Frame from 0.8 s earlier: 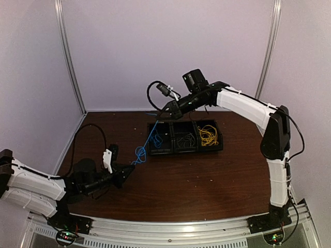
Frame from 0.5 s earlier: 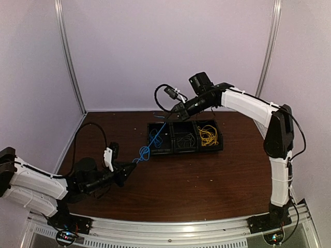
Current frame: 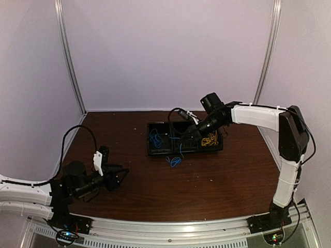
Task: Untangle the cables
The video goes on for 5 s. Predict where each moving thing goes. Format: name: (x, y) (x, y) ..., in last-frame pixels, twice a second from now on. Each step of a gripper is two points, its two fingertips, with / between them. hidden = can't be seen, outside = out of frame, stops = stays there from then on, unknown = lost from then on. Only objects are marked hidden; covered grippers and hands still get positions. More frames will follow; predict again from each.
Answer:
blue cable: (176, 158) (181, 164) (184, 165) (183, 163) (179, 159) (175, 158) (176, 158) (180, 152) (172, 147) (160, 133) (161, 138)
robot's left gripper: (122, 167)/(128, 171) (154, 172)/(158, 176) (179, 172)/(184, 177) (179, 169)/(182, 172) (170, 170)/(170, 170) (156, 166)/(156, 166) (135, 165)/(135, 165) (126, 160)/(126, 160) (145, 133)/(145, 133) (156, 116)/(156, 116) (162, 127)/(162, 127)
robot's right gripper: (180, 141)/(180, 141) (189, 154)/(189, 154) (189, 156)/(189, 156) (188, 156)/(188, 156) (192, 153)/(192, 153) (214, 138)/(214, 138) (227, 138)/(227, 138) (237, 131)/(237, 131) (198, 110)/(198, 110) (164, 116)/(164, 116) (164, 128)/(164, 128)

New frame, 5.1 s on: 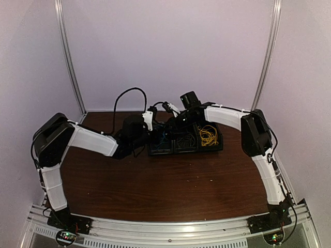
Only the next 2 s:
robot's left gripper: (163, 128)/(163, 128) (162, 129)/(162, 129) (162, 130)/(162, 130) (157, 129)/(166, 130) (138, 103)/(153, 106)
robot's right gripper: (164, 129)/(164, 129) (163, 133)/(165, 132) (172, 128)/(177, 125) (218, 89)/(227, 86) (241, 95)/(257, 94)

